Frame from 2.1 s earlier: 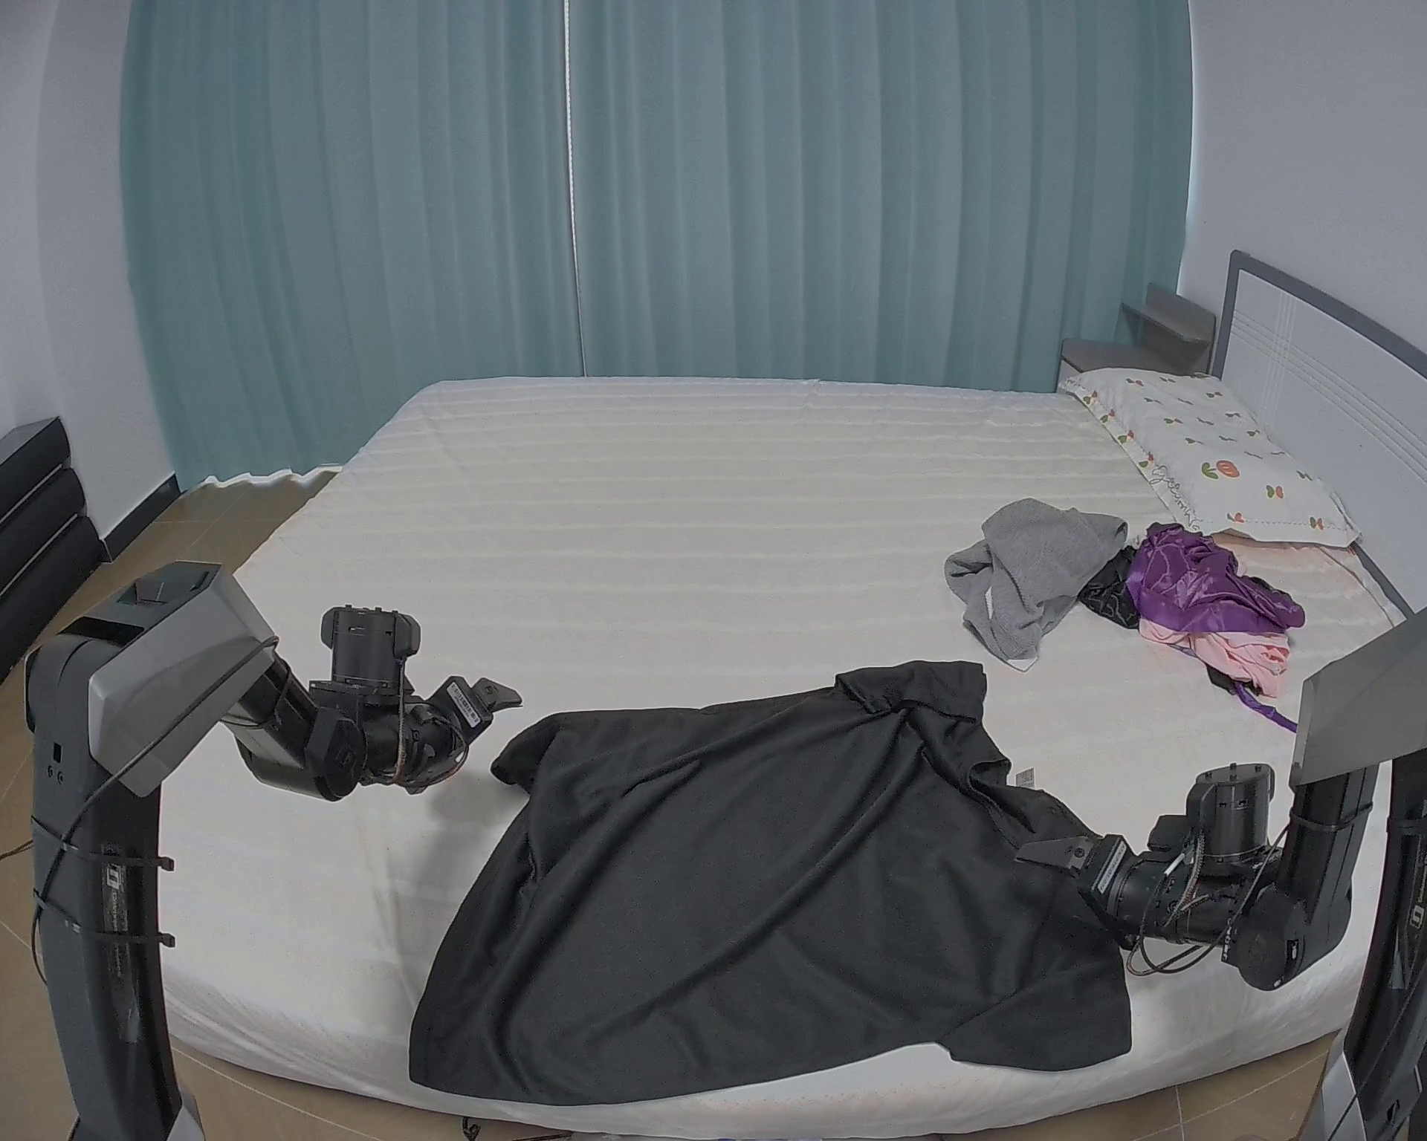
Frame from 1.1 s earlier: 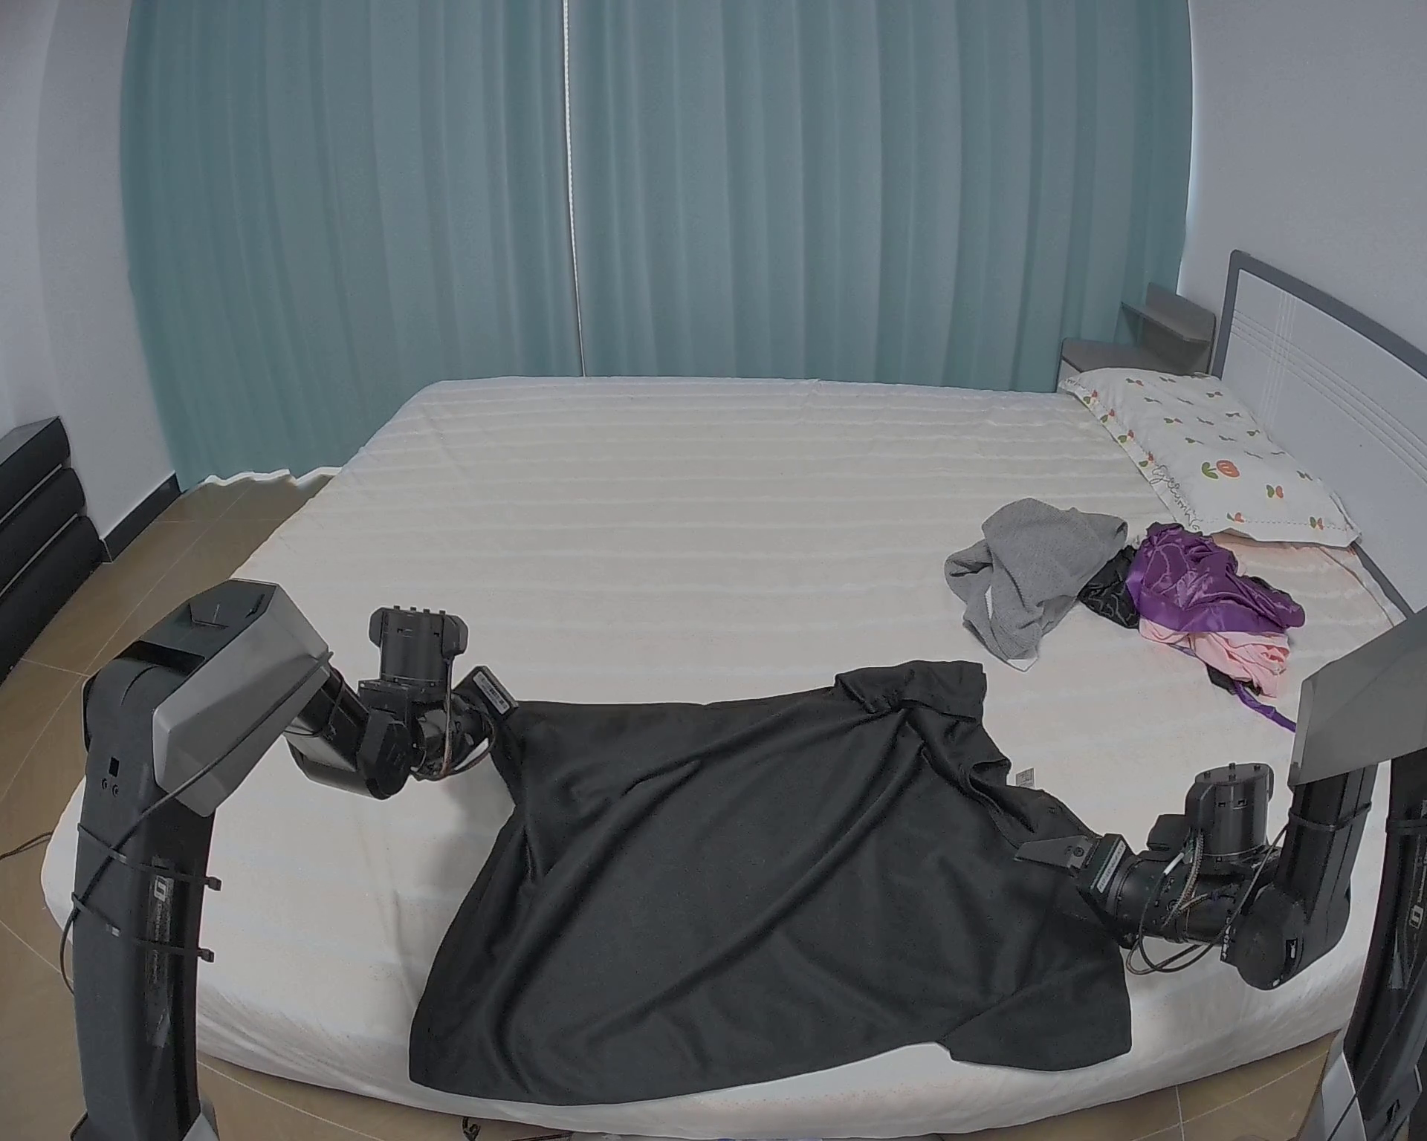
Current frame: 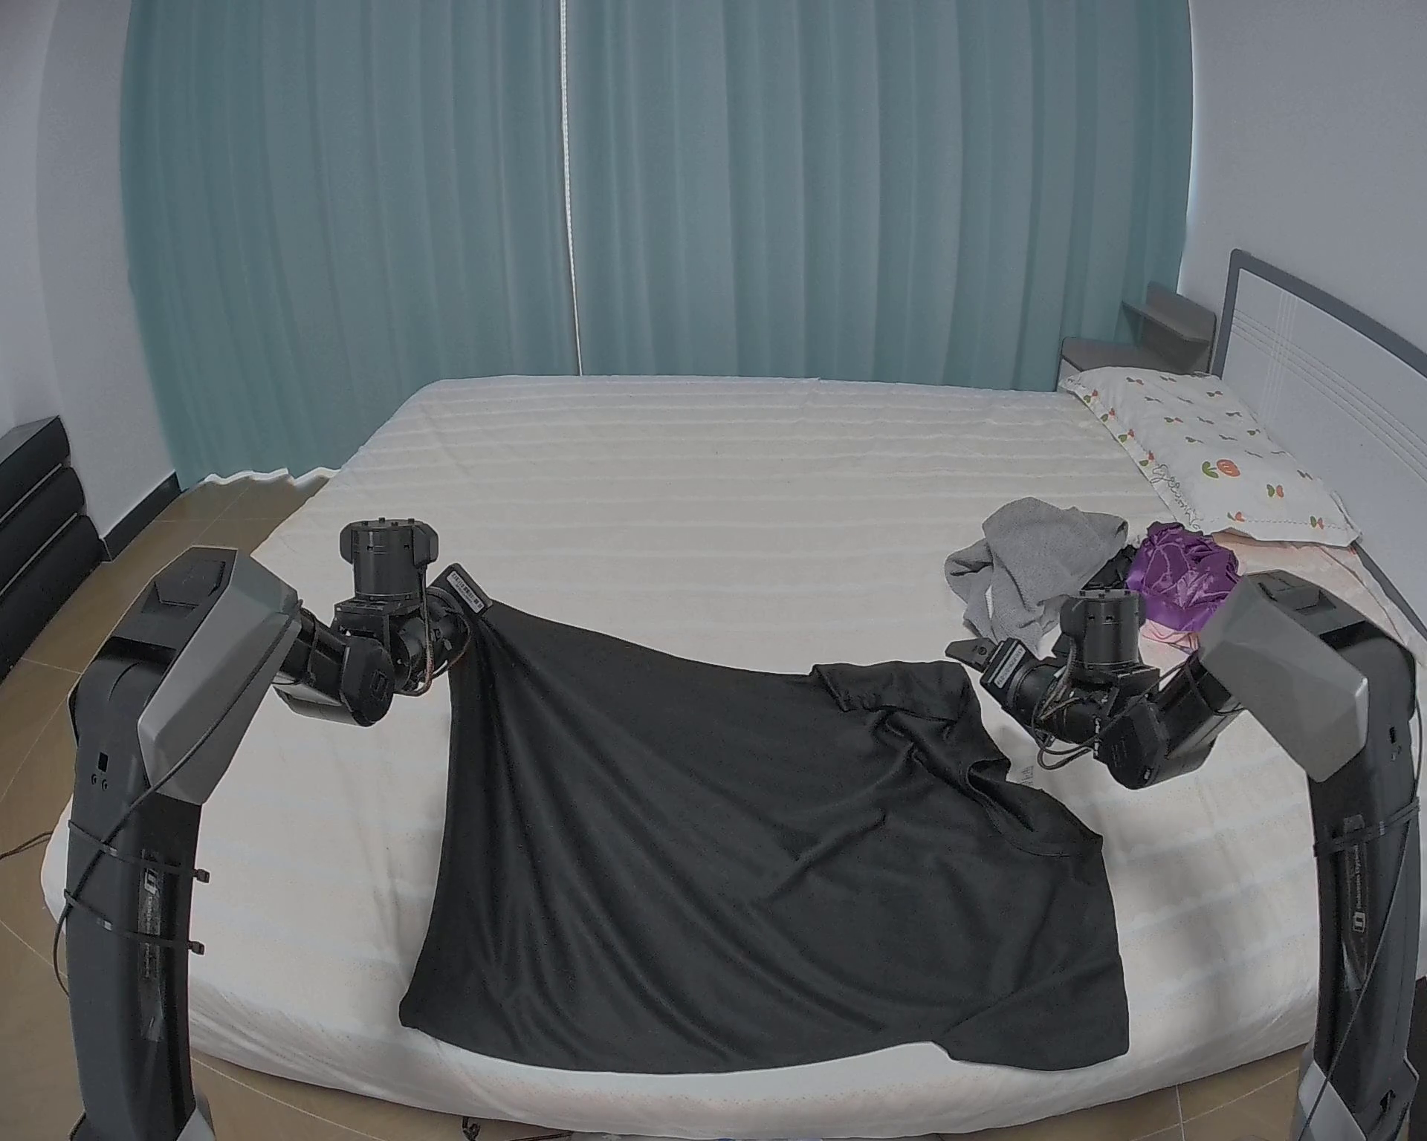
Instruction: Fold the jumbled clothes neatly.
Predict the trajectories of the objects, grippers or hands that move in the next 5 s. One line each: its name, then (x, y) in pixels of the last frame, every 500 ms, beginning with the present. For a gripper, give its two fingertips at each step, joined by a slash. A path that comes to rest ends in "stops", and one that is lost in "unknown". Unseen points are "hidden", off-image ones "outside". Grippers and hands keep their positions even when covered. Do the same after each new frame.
black T-shirt: (740, 865) (746, 846) (751, 826) (757, 816) (763, 838) (765, 847) (765, 847) (765, 847) (764, 837) (763, 794) (744, 778)
robot's left gripper: (457, 609)/(461, 605) (457, 610)/(462, 606) (457, 612)/(462, 607) (456, 609)/(460, 605) (449, 652)/(491, 611) (432, 698)/(493, 643) (395, 780)/(461, 720) (387, 938)/(454, 875) (384, 961)/(449, 895) (384, 960)/(449, 894) (392, 949)/(453, 877)
robot's right gripper: (952, 654)/(1005, 707) (943, 673)/(986, 721) (975, 663)/(978, 667) (993, 579)/(996, 583) (973, 611)/(997, 638) (977, 633)/(1025, 689) (1001, 716)/(1052, 774) (1040, 834)/(1087, 888) (1040, 878)/(1089, 930) stops

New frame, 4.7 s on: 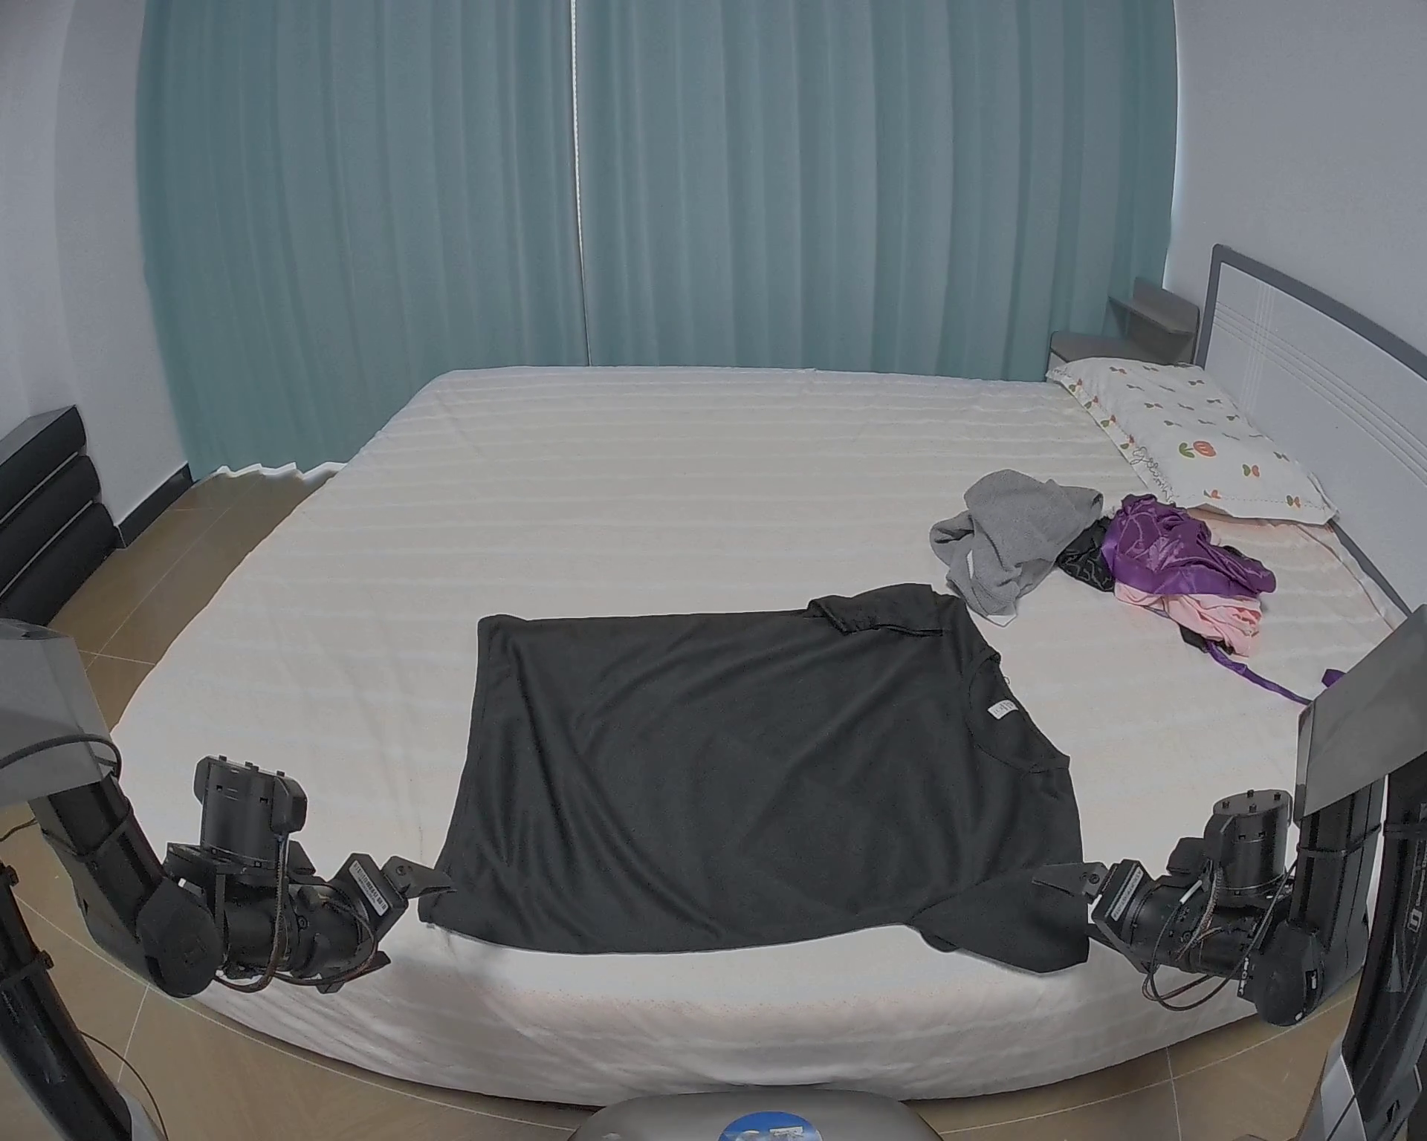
black T-shirt: (763, 778) (731, 778) (693, 784) (693, 784) (692, 783) (691, 782) (691, 782) (689, 773) stops
robot's left gripper: (386, 957)/(448, 887) (391, 950)/(453, 879) (368, 933)/(438, 876) (346, 929)/(412, 873) (353, 902)/(360, 896) (347, 907)/(350, 903) stops
robot's right gripper: (1040, 876)/(1089, 928) (1039, 874)/(1088, 925) (1038, 875)/(1088, 926) (1037, 877)/(1087, 928) (1029, 869)/(1079, 919) (991, 874)/(1049, 916) (984, 885)/(1020, 903) (996, 840)/(1000, 842) (990, 781)/(993, 783) (961, 772)/(1026, 808) (958, 862)/(1028, 882)

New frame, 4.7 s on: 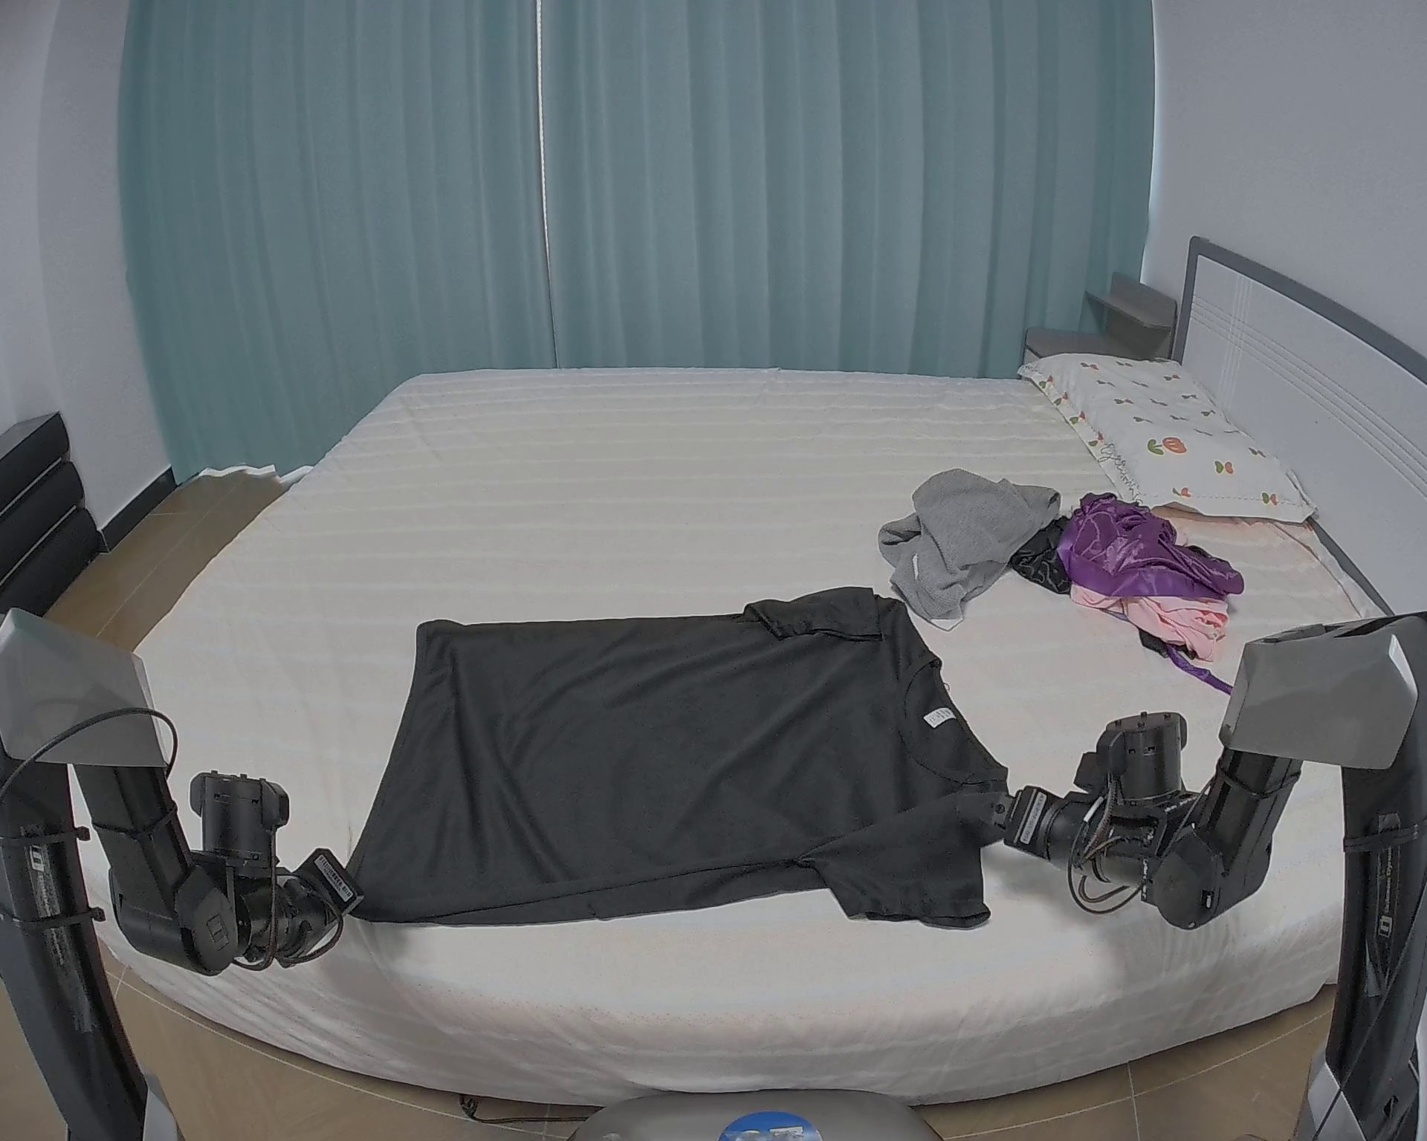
black T-shirt: (685, 762) (685, 762) (685, 762) (685, 762) (687, 764) (696, 778) (698, 784) (697, 795) (696, 805) (695, 815) (693, 822)
robot's left gripper: (345, 906)/(349, 902) (345, 906)/(349, 903) (345, 906)/(349, 903) (345, 906)/(349, 903) (345, 906)/(349, 903) (332, 902)/(336, 899) (321, 905)/(326, 902) (308, 903)/(312, 900) (291, 916)/(296, 914) (309, 947)/(314, 945) (315, 955)/(320, 954)
robot's right gripper: (964, 803)/(1031, 833) (951, 878)/(1022, 897) (935, 875)/(1006, 893) (929, 869)/(994, 885) (985, 881)/(989, 882) (1021, 915)/(1024, 916) (1035, 971)/(1038, 972) (1046, 958)/(1050, 959) (1054, 971)/(1057, 972) (1032, 1001)/(1048, 1002) (979, 931)/(1051, 943)

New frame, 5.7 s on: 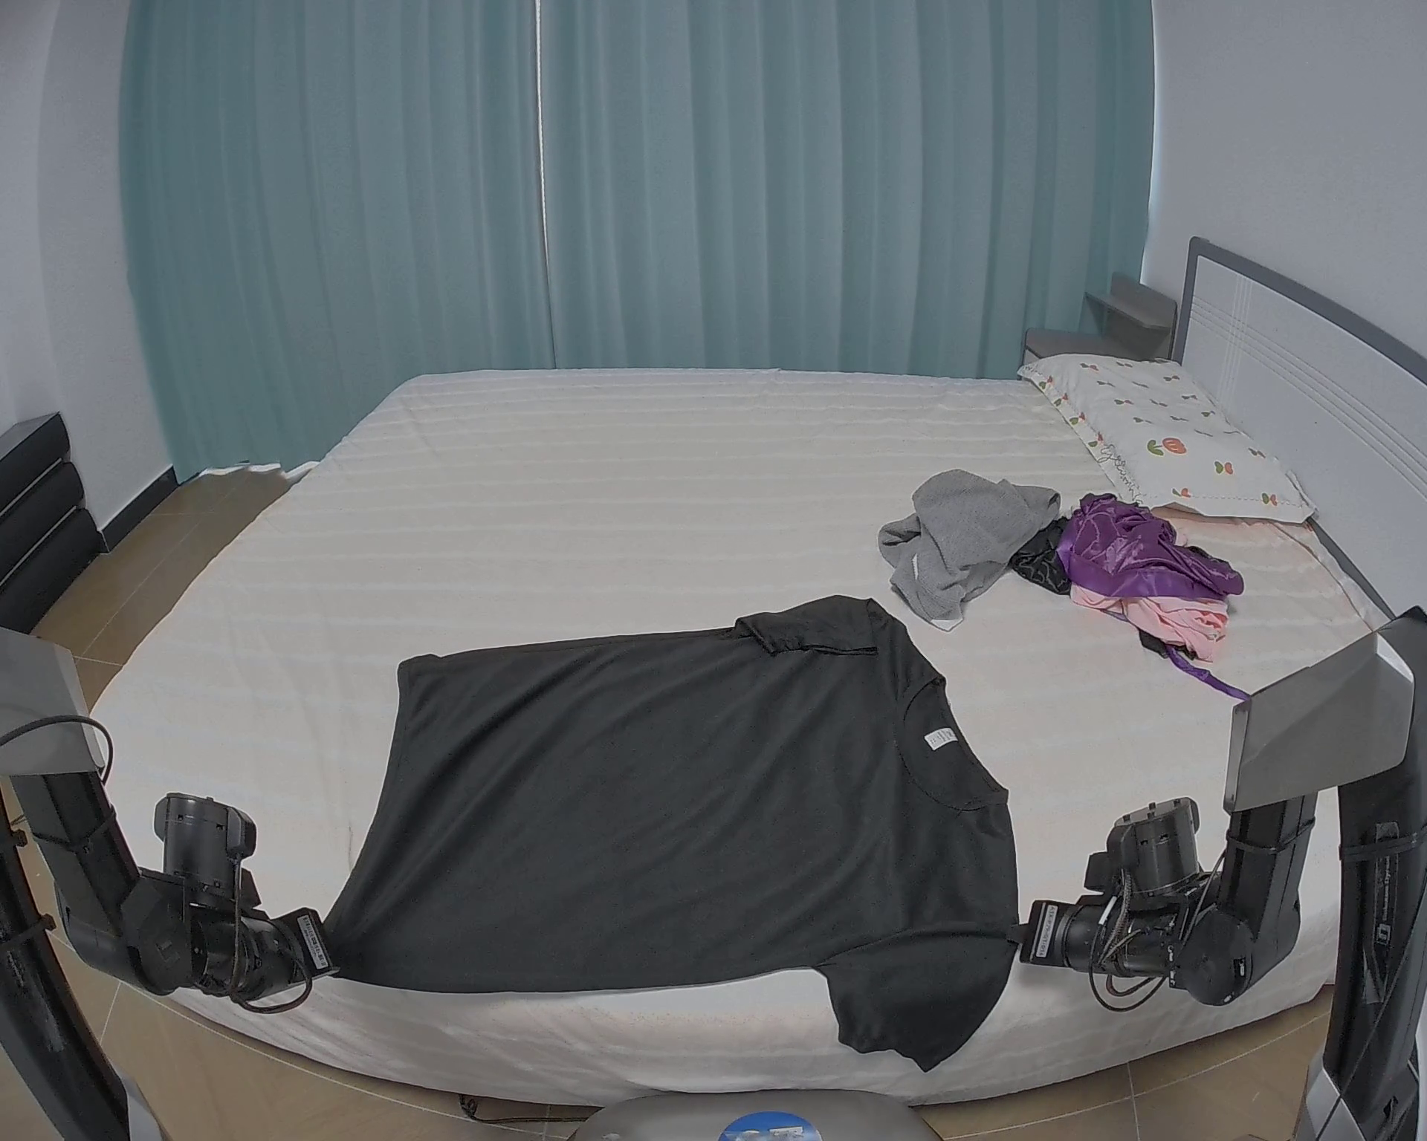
black T-shirt: (693, 822) (693, 825) (693, 828) (693, 831) (693, 831) (753, 826) (774, 837) (758, 843) (749, 866) (749, 883) (749, 885)
robot's left gripper: (318, 963)/(323, 961) (320, 966)/(325, 964) (309, 981)/(368, 961) (296, 947)/(371, 907) (295, 922)/(366, 875) (298, 922)/(369, 874) (318, 923)/(385, 867) (325, 921)/(393, 864) (334, 893)/(397, 830) (367, 781)/(427, 717) (412, 716)/(475, 664)
robot's right gripper: (1013, 932)/(1017, 933) (1037, 949)/(1042, 949) (1005, 952)/(1042, 958) (993, 899)/(1051, 938) (1009, 882)/(1064, 925) (1008, 881)/(1063, 924) (1006, 880)/(1061, 923) (1004, 883)/(1060, 925) (1002, 885)/(1058, 928) stops

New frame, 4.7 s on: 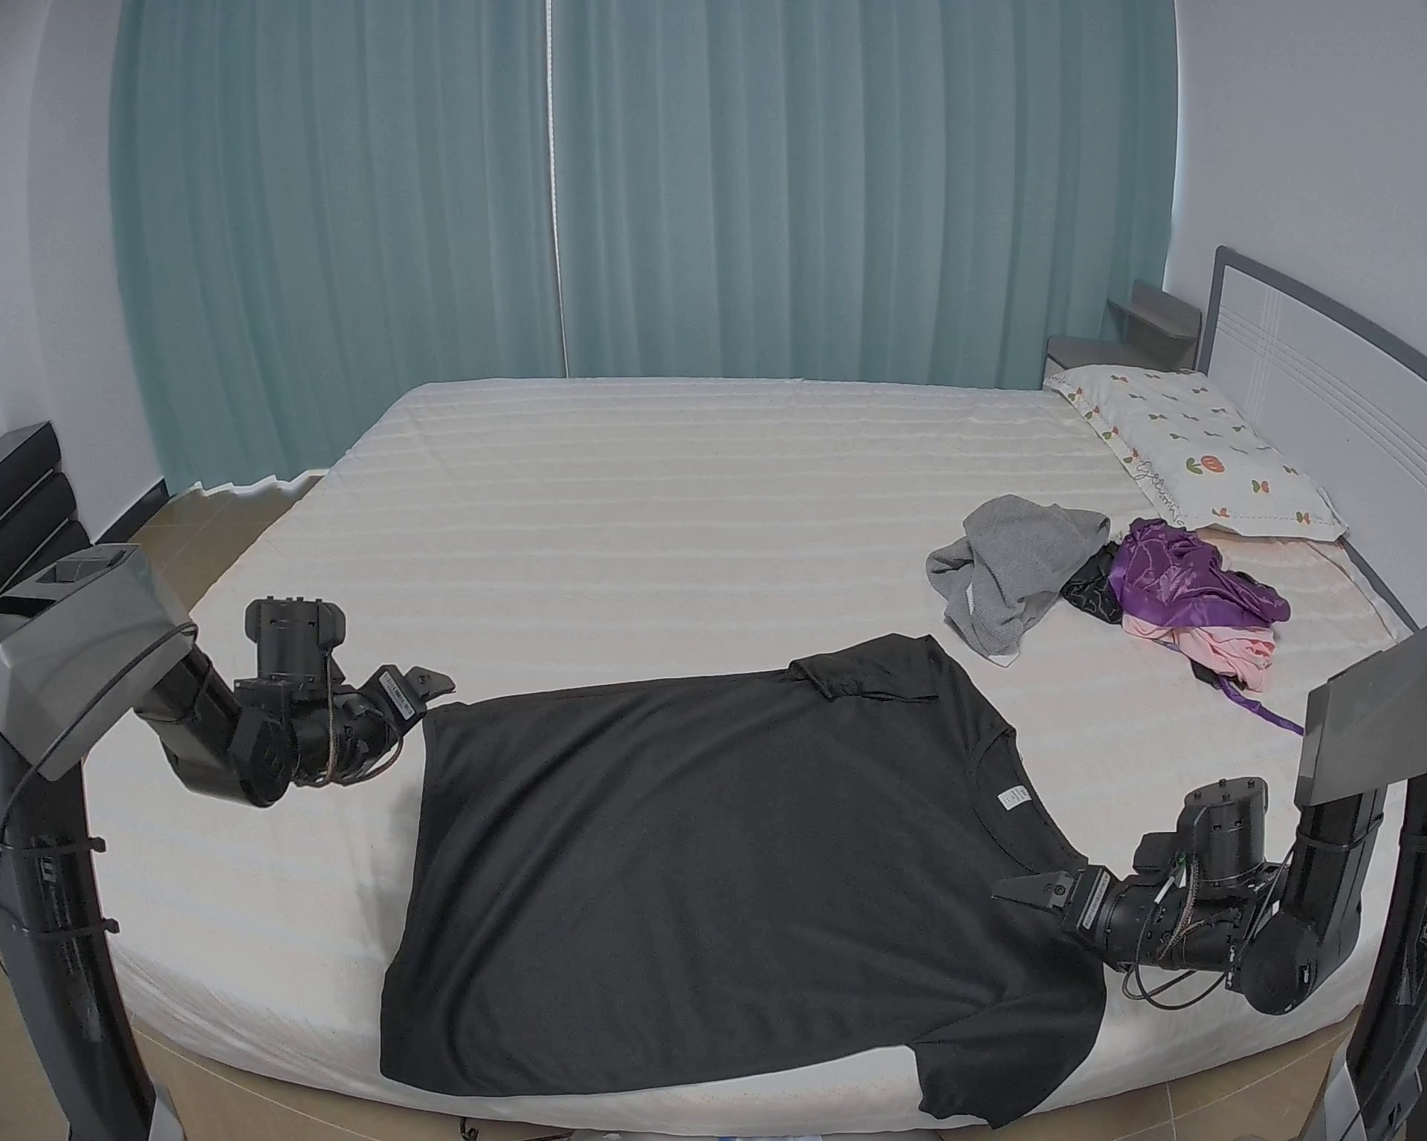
black T-shirt: (749, 885) (749, 885) (749, 885) (749, 885) (742, 878) (736, 865) (736, 867) (737, 867) (741, 856) (747, 845) (754, 865)
robot's left gripper: (386, 746)/(449, 688) (423, 728)/(485, 679) (421, 729)/(482, 682) (445, 701)/(449, 698) (430, 667)/(433, 664) (415, 634)/(419, 630) (418, 638)/(421, 635) (424, 645)/(427, 642) (426, 644)/(429, 641) (426, 651)/(430, 647) (421, 695)/(425, 692)
robot's right gripper: (999, 890)/(1056, 932) (996, 897)/(1053, 938) (985, 905)/(1042, 943) (963, 872)/(1019, 909) (926, 737)/(985, 781) (930, 623)/(989, 666) (936, 647)/(991, 687) (950, 673)/(957, 678) (996, 633)/(999, 635) (1008, 619)/(1011, 621) (1031, 663)/(1034, 666)

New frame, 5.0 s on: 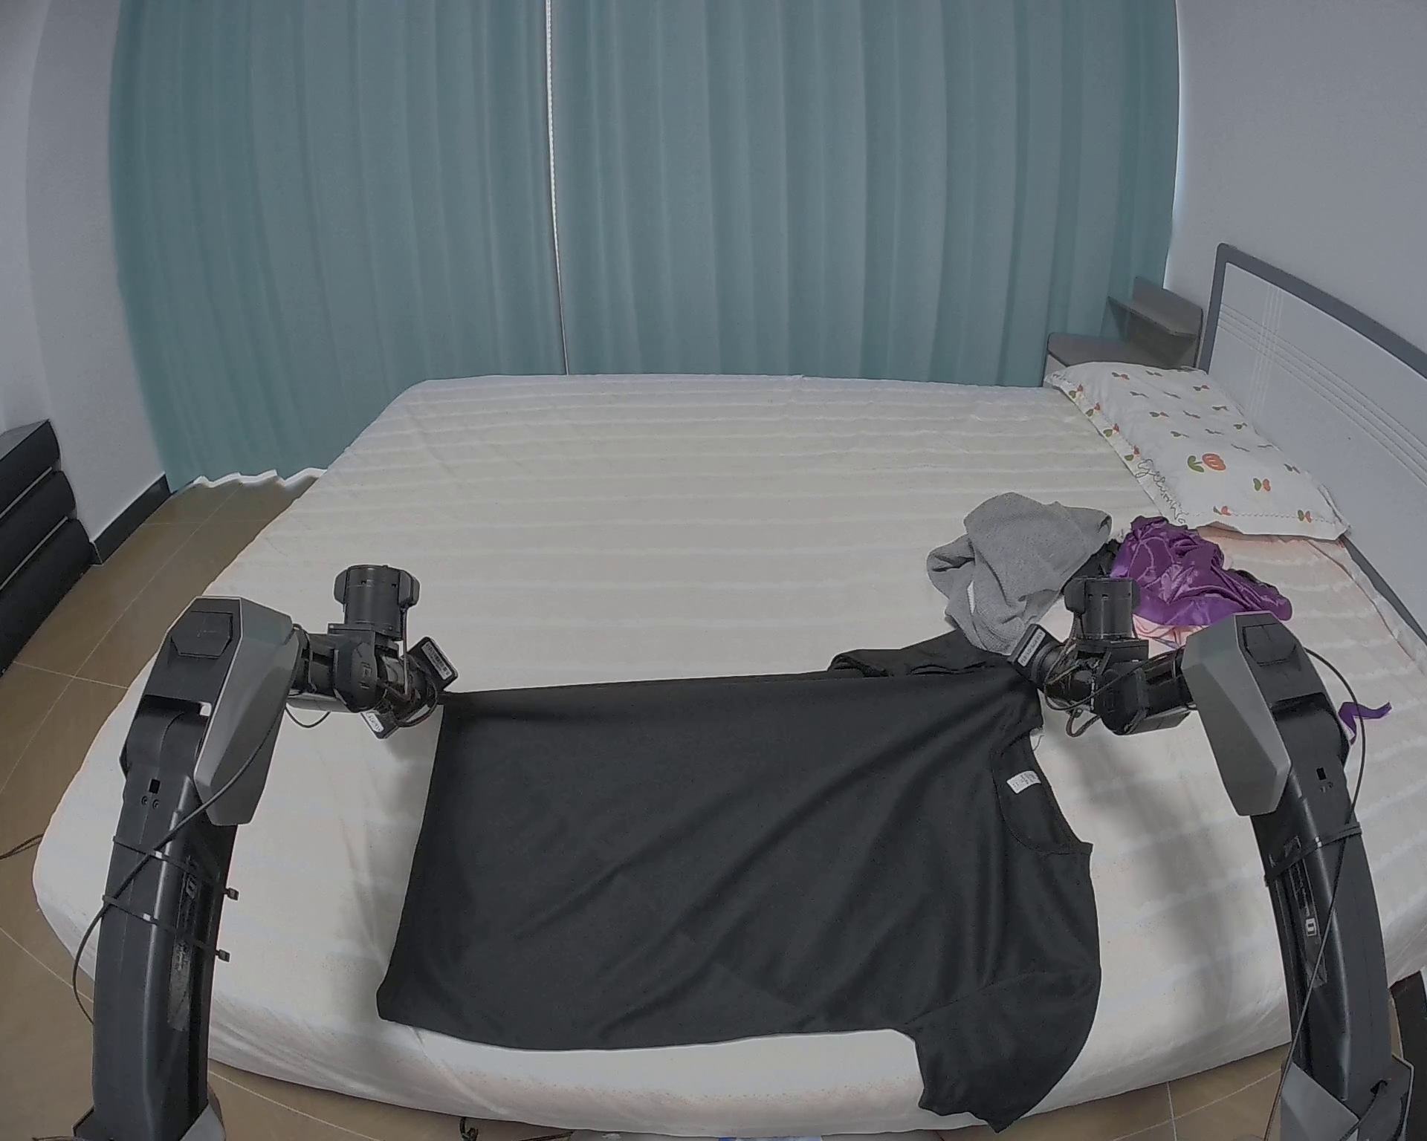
black T-shirt: (754, 865) (751, 853) (751, 852) (751, 850) (751, 849) (752, 844) (753, 824) (750, 833) stops
robot's left gripper: (421, 695)/(425, 692) (405, 677)/(409, 673) (404, 673)/(408, 669) (404, 677)/(408, 673) (402, 688)/(406, 685) (396, 663)/(400, 660) (400, 640)/(404, 637) (427, 644)/(430, 641) (418, 674)/(452, 640) (395, 702)/(450, 647) (365, 747)/(422, 687)
robot's right gripper: (1031, 663)/(1034, 666) (1042, 642)/(1045, 645) (1041, 632)/(1044, 635) (1038, 623)/(1042, 626) (1031, 653)/(1034, 655) (1040, 623)/(1044, 626) (1034, 597)/(1037, 599) (1011, 631)/(1015, 634) (992, 636)/(1025, 660) (1005, 616)/(1058, 657) (1029, 699)/(1085, 744)

